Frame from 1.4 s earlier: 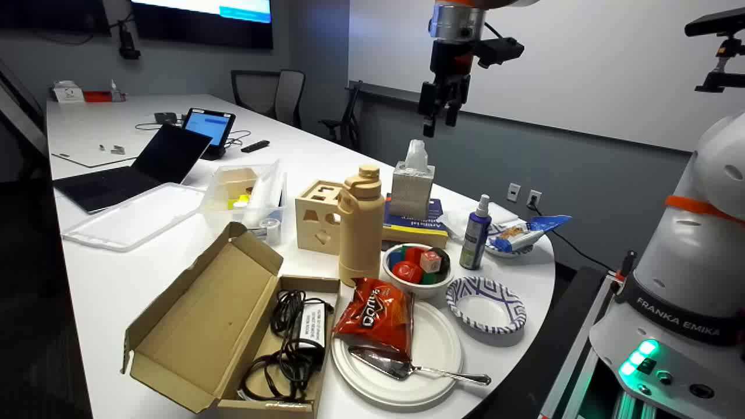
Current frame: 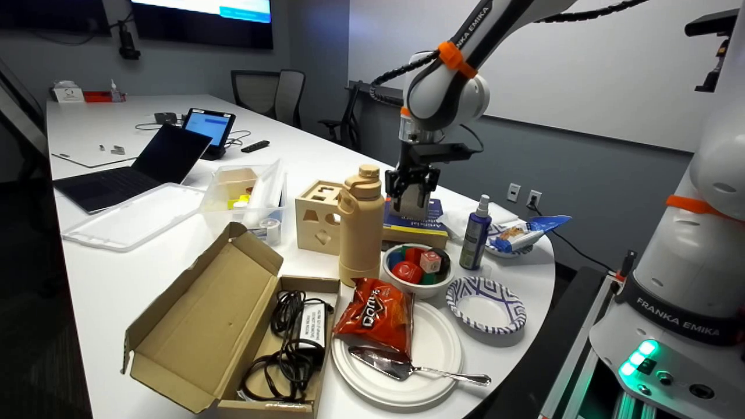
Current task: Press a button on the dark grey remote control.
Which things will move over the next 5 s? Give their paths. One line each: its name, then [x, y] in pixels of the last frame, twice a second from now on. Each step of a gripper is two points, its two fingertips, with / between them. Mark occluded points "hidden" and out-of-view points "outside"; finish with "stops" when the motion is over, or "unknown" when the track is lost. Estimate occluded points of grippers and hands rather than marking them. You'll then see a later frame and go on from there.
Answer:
gripper: [420, 206]/[398, 210] [404, 223]/[398, 224] [400, 235]/[400, 235] [396, 239]/[395, 239] [397, 240]/[397, 241] [399, 245]/[399, 245] [399, 248]/[398, 248] [399, 248]/[398, 248] [397, 246]/[397, 246] [397, 231]/[396, 231] [406, 207]/[397, 209]

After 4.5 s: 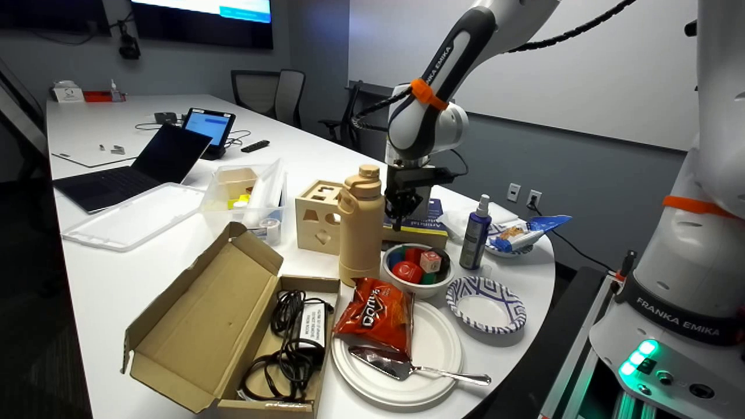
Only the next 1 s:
gripper: [397, 230]/[396, 230] [407, 205]/[396, 207] [416, 169]/[390, 175]

